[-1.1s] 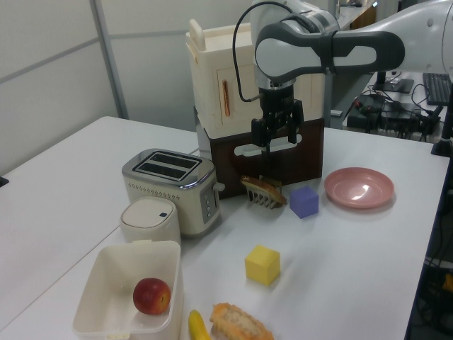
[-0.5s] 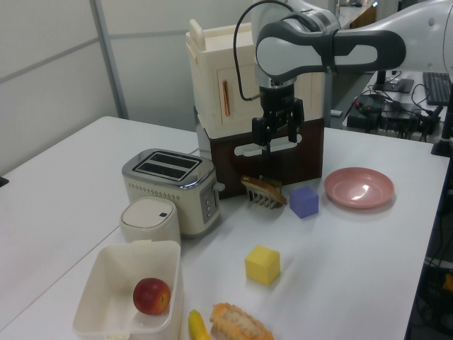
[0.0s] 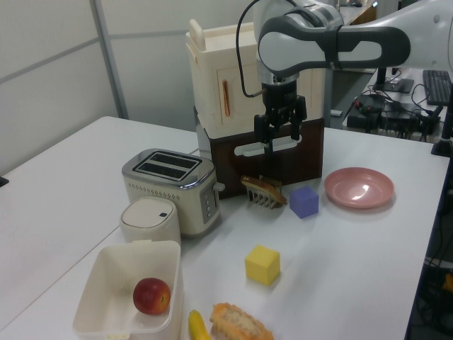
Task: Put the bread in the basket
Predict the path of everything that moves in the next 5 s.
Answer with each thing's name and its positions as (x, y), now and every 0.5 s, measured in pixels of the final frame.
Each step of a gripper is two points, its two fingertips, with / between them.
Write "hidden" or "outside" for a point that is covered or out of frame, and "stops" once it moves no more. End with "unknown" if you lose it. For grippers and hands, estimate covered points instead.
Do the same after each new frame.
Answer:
golden bread roll: (241, 327) (241, 327) (241, 327) (241, 327) (241, 327) (241, 327) (241, 327) (241, 327) (241, 323) (239, 309) hidden
yellow banana: (199, 329) (199, 329) (199, 329) (199, 329) (199, 329) (199, 329) (199, 329) (198, 329) (190, 331) hidden hidden
gripper: (295, 140)/(271, 154) (295, 141)/(271, 155) (295, 142)/(271, 157) (294, 148)/(271, 163) (281, 166)/(259, 184) (256, 206)/(230, 229) (247, 274)/(216, 302) (250, 310)/(220, 338) (241, 325)/(227, 339) (229, 277)/(226, 279) outside

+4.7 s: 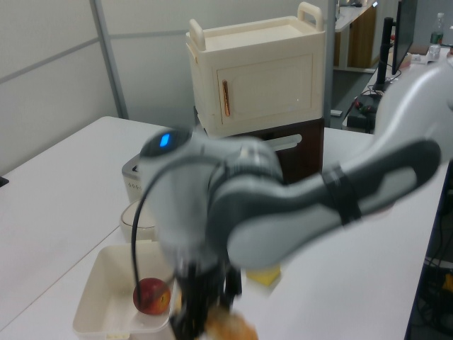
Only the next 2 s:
gripper: (221, 318)/(212, 328) outside (223, 267)/(187, 298) (278, 156)/(256, 176) (300, 143)/(279, 157)

